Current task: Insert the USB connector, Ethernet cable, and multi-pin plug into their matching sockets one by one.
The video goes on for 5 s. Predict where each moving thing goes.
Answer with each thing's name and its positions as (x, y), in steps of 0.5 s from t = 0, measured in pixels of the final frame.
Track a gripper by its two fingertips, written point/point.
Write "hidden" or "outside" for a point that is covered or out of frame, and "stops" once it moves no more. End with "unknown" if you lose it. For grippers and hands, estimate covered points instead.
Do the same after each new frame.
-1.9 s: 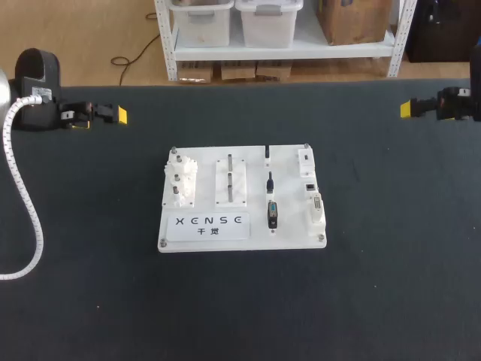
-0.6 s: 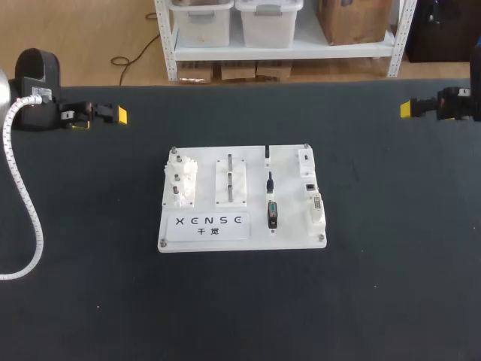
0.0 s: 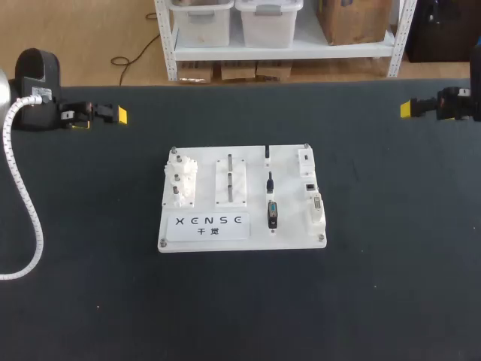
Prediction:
robot's right gripper: (404, 113)/(437, 115) (382, 114)/(416, 110) (307, 126)/(348, 126) (274, 142)/(318, 143) (269, 144)/(315, 142) (264, 143)/(309, 143) (259, 145)/(303, 147) (251, 148)/(293, 149) (251, 147)/(293, 148) (251, 148)/(293, 150) (265, 154)/(283, 154)

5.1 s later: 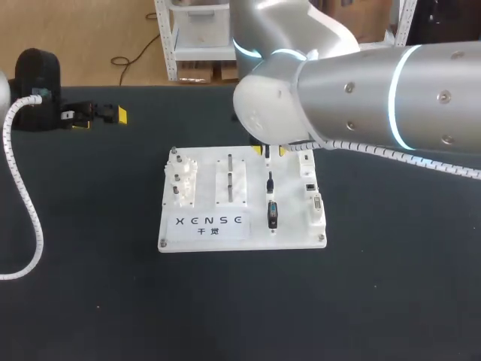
small black USB connector: (267, 152) (267, 152) (268, 147) (284, 138) (302, 142) (309, 148) stops
robot's right gripper: (264, 153)/(282, 154) (268, 152)/(273, 152) (268, 147)/(272, 147) (284, 137)/(288, 137) (305, 141)/(309, 141) (309, 148)/(314, 148) stops

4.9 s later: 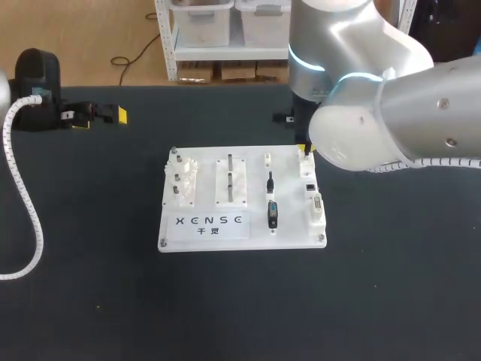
robot's right gripper: (307, 149)/(311, 149) (307, 148)/(311, 148) (308, 149)/(312, 149) (308, 150)/(312, 150) (308, 153)/(312, 153) (310, 156)/(314, 156) (300, 151)/(316, 152) (270, 150)/(314, 154) (259, 176)/(305, 180) (257, 181)/(303, 183) (257, 183)/(303, 184)

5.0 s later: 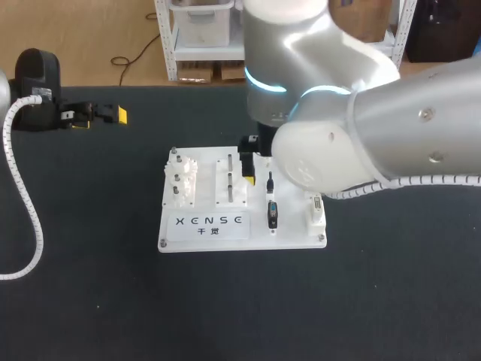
black Ethernet plug: (270, 183) (270, 183) (270, 183) (271, 175) (289, 166) (309, 169) (313, 175) (312, 179) stops
robot's right gripper: (257, 183)/(303, 184) (264, 187)/(292, 188) (268, 187)/(280, 187) (268, 184)/(275, 184) (288, 171)/(295, 171) (307, 175)/(314, 175) (311, 179)/(318, 180) (311, 183)/(318, 184) (312, 185)/(319, 186) (311, 186)/(318, 187) (284, 167)/(314, 170)

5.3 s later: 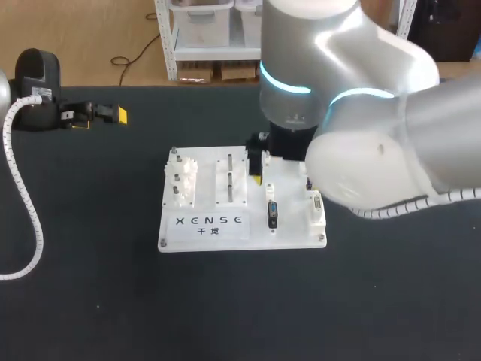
black multi-pin plug: (273, 214) (273, 214) (277, 206) (282, 198) (286, 190) (309, 187) (315, 190) (316, 194) (317, 195) stops
robot's right gripper: (264, 183)/(312, 187) (254, 211)/(302, 211) (265, 214)/(285, 214) (269, 210)/(278, 210) (282, 189)/(291, 190) (306, 185)/(315, 185) (312, 186)/(321, 186) (314, 192)/(323, 192) stops

